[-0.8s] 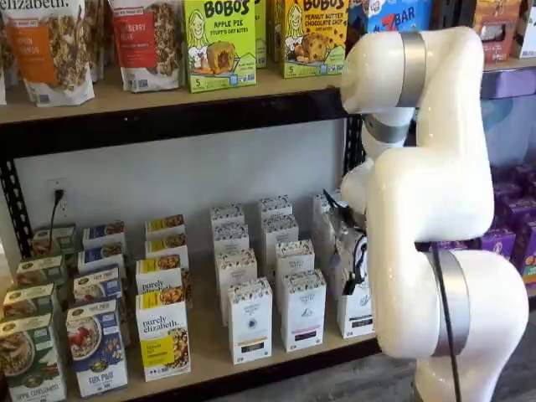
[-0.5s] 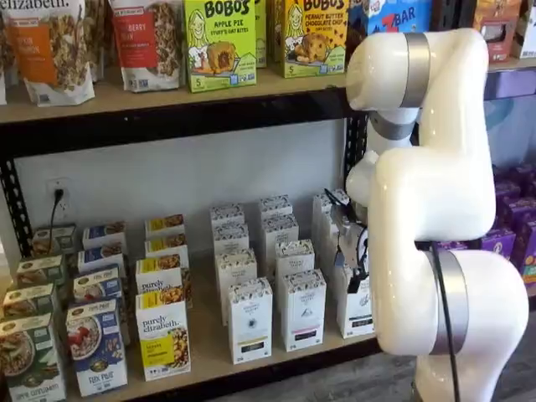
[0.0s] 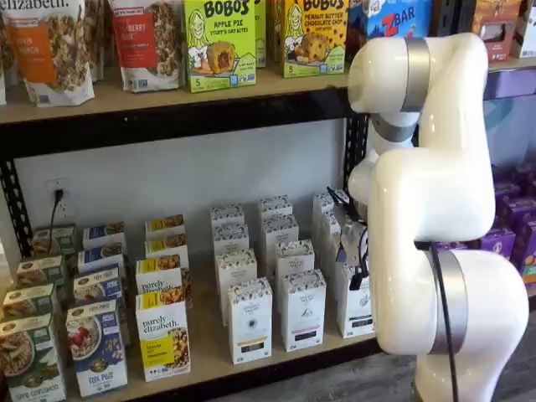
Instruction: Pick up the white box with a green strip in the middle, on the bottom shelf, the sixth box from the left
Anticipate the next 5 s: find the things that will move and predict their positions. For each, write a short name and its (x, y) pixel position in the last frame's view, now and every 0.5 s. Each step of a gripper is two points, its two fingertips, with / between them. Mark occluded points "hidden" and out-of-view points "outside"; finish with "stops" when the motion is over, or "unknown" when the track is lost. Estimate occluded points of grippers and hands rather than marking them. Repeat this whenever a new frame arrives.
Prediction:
robot gripper: (354, 290)/(345, 265) (356, 291)/(347, 267) (358, 293)/(349, 268) (363, 295)/(354, 270) (369, 293)/(359, 269) (373, 291)/(363, 267) (372, 293)/(362, 268) (367, 297)/(358, 272) (363, 299)/(354, 274) stops

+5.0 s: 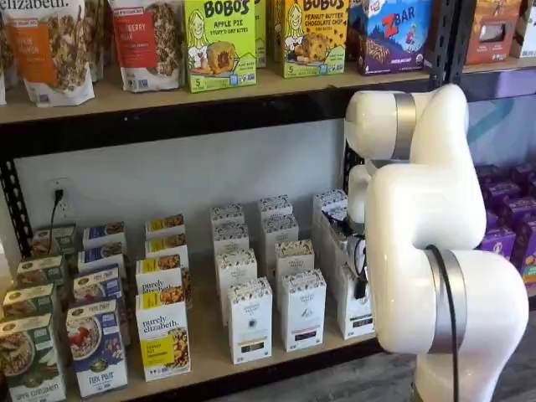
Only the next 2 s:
white box with green strip: (358, 301) (357, 304) (355, 309) (352, 313) (348, 311)
robot gripper: (359, 298)/(352, 276) (357, 302)/(349, 280) (354, 306)/(347, 283) (350, 309)/(343, 286) (344, 307)/(338, 283)

